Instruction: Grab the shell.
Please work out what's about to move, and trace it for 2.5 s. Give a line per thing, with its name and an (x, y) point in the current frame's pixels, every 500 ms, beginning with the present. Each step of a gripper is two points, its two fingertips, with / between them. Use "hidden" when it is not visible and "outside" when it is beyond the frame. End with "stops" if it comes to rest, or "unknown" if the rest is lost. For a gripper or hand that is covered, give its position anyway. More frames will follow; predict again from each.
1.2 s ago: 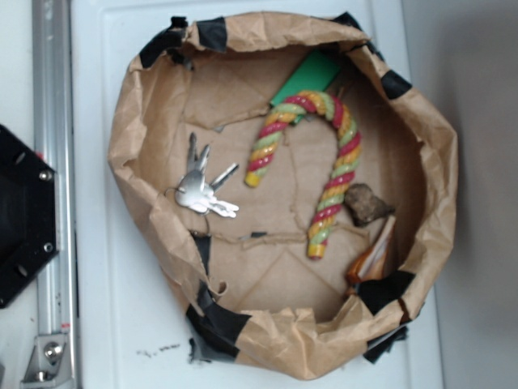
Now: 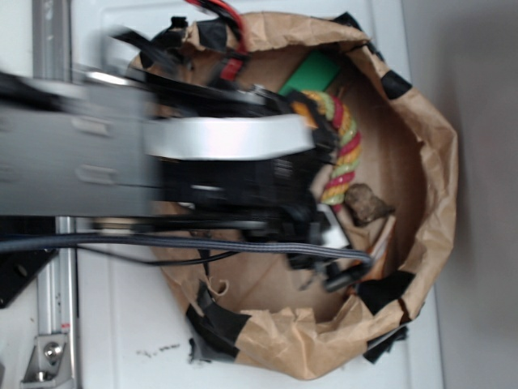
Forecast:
multicolored rope candy cane: (312, 159) (312, 159) (312, 159) (313, 159) (310, 156) (295, 149)
brown rock: (367, 204) (367, 204) (367, 204) hidden hidden (325, 181)
black robot gripper: (274, 142)/(306, 237) (311, 175)/(345, 267) (336, 213)/(363, 294) (355, 226)/(373, 300) (349, 223)/(360, 283) (301, 203)/(318, 257)

